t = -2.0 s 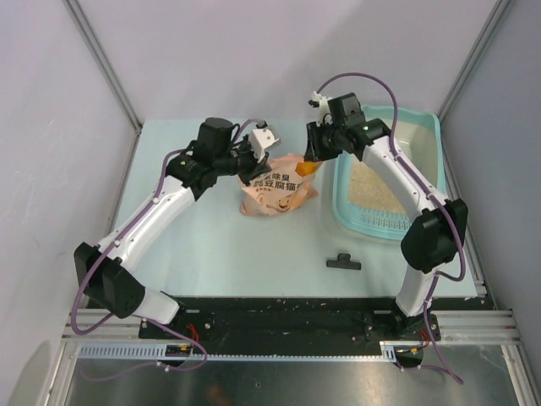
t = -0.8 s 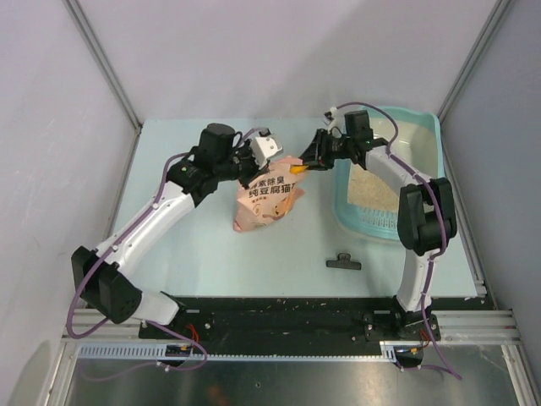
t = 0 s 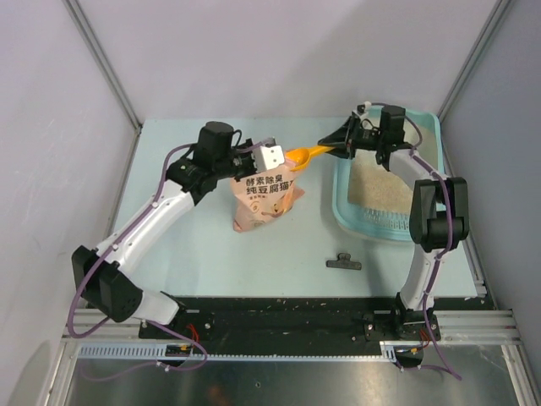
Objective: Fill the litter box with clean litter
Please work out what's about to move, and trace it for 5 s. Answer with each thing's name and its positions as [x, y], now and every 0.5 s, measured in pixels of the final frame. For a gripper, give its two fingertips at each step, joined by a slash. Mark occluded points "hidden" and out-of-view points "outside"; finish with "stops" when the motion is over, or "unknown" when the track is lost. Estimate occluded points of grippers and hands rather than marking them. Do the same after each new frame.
orange plastic scoop: [307, 156] [308, 156] [316, 150] [326, 149] [370, 136] [409, 139] [418, 136] [393, 132] [331, 129] [314, 168] [306, 172]
robot's left gripper: [260, 159]/[260, 159] [265, 153]/[265, 153] [262, 150]/[262, 150] [260, 151]/[260, 151] [264, 148]/[264, 148] [267, 149]/[267, 149] [270, 152]/[270, 152] [271, 163]/[271, 163] [269, 168]/[269, 168] [268, 170]/[268, 170] [267, 173]/[267, 173]
robot's right gripper: [318, 144]/[318, 148] [321, 144]/[321, 149] [333, 139]/[333, 144] [347, 138]/[346, 143] [393, 129]/[391, 134] [435, 135]/[435, 140] [433, 129]/[438, 132] [399, 124]/[407, 123] [338, 123]/[343, 118] [319, 155]/[323, 151] [301, 158]/[307, 156]

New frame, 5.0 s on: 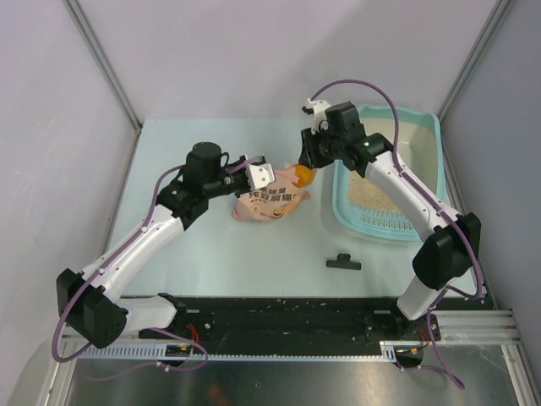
orange plastic scoop: [305, 173] [298, 177] [301, 175] [301, 174] [308, 167] [312, 162] [321, 158] [327, 156] [338, 151] [363, 145] [398, 145]
robot's left gripper: [267, 172]/[267, 172] [267, 168]/[267, 168] [268, 166]/[268, 166] [272, 165]/[272, 165] [271, 163]/[271, 163] [271, 162]/[271, 162] [272, 162]/[272, 162] [273, 161]/[273, 161] [275, 160]/[275, 160] [281, 155]/[281, 155] [283, 155]/[283, 155]
robot's right gripper: [301, 161]/[307, 159] [291, 172]/[296, 170] [295, 170]/[300, 170] [296, 170]/[299, 172] [314, 155]/[316, 159] [326, 151]/[327, 155] [336, 147]/[336, 151] [345, 145]/[345, 149] [358, 139]/[358, 143] [386, 135]/[385, 140] [431, 138]/[430, 142]

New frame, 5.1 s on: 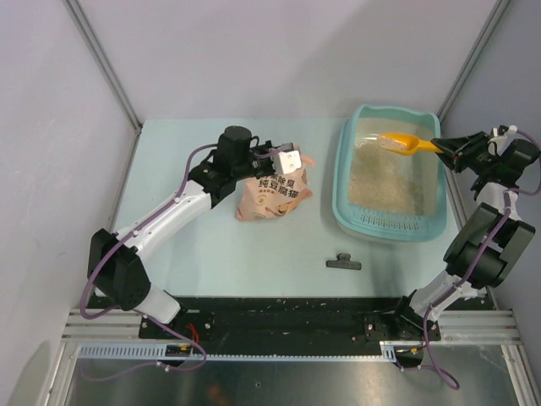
orange plastic scoop: [408, 145] [414, 144] [419, 144] [416, 142] [371, 140] [319, 164] [311, 171] [308, 176] [307, 178] [305, 178] [311, 173]
robot's left gripper: [283, 155]/[283, 155] [277, 161]/[277, 161] [279, 168]/[279, 168] [281, 171]/[281, 171] [279, 173]/[279, 173] [277, 174]/[277, 174] [276, 176]/[276, 176] [276, 172]/[276, 172] stops
robot's right gripper: [434, 140]/[433, 145] [427, 138]/[429, 143] [449, 146]/[452, 151] [424, 133]/[431, 134] [366, 132]/[372, 129] [327, 157]/[331, 153] [308, 160]/[314, 157] [299, 168]/[305, 166] [296, 174]/[301, 173] [301, 174]/[304, 176] [319, 164]/[320, 168]

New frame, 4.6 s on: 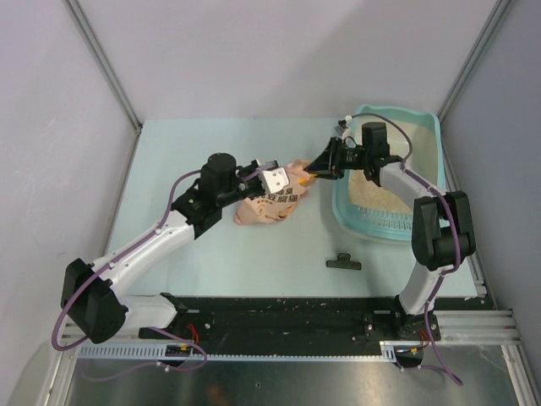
orange plastic scoop: [304, 178] [314, 171] [319, 171] [320, 172] [327, 170] [333, 169] [339, 167] [355, 163] [378, 157] [400, 157] [398, 166]
robot's left gripper: [277, 171]/[277, 171] [275, 170]/[275, 170] [275, 170]/[275, 170] [276, 170]/[276, 170] [277, 170]/[277, 170] [277, 169]/[277, 169] [278, 168]/[278, 168] [282, 165]/[282, 165] [290, 163]/[290, 163] stops
robot's right gripper: [304, 171]/[306, 174] [322, 163]/[324, 166] [332, 161]/[333, 165] [334, 162]/[334, 167] [345, 160]/[345, 164] [351, 158]/[351, 163] [360, 158]/[360, 162] [374, 154]/[374, 159] [403, 153]/[402, 158] [424, 154]/[423, 159] [412, 162]/[413, 168]

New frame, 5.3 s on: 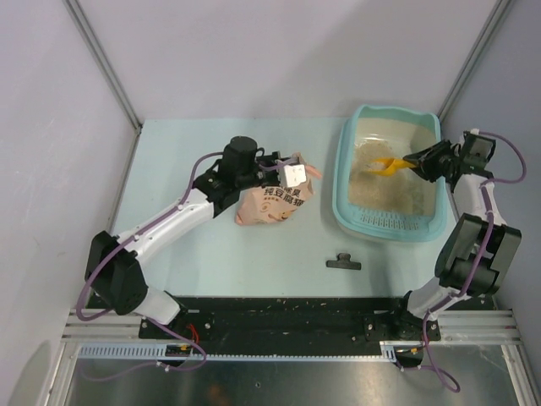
orange plastic scoop: [391, 166] [414, 141] [398, 141] [345, 153] [319, 162] [316, 159] [309, 167] [303, 172] [297, 176] [305, 176] [321, 177]
robot's left gripper: [290, 164]/[290, 164] [288, 165]/[288, 165] [286, 167]/[286, 167] [277, 168]/[277, 168] [273, 170]/[273, 170] [272, 170]/[272, 170] [272, 171]/[272, 171] [270, 170]/[270, 170] [269, 170]/[269, 170] [268, 171]/[268, 171] [281, 174]/[281, 174]
robot's right gripper: [406, 158]/[408, 163] [426, 132]/[430, 137] [400, 132]/[407, 131] [348, 146]/[352, 143] [321, 157]/[325, 154] [335, 138]/[338, 134] [307, 159]/[310, 155] [296, 175]/[301, 172] [288, 179]/[292, 178] [311, 168]/[313, 170] [331, 166]/[333, 169]

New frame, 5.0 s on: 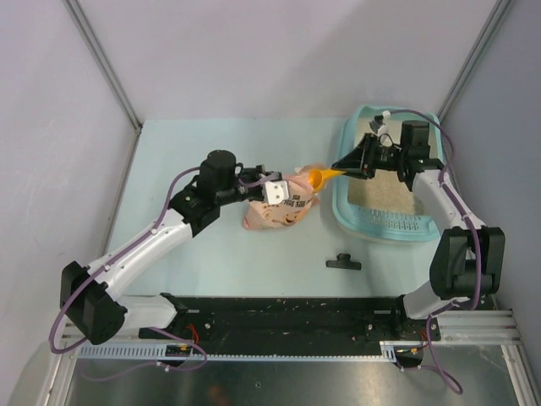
orange plastic scoop: [323, 177] [331, 185] [337, 183] [343, 181] [348, 180] [354, 178] [366, 175] [391, 172] [419, 171] [430, 161] [409, 133]
robot's right gripper: [332, 167]/[334, 170] [348, 171]/[349, 174] [355, 176]/[355, 179] [365, 171]/[365, 175] [370, 174]/[370, 178] [378, 172]/[378, 176] [390, 171]/[390, 175] [415, 171]/[414, 175] [438, 167]/[440, 171] [442, 164]/[446, 169] [412, 133]/[420, 132]

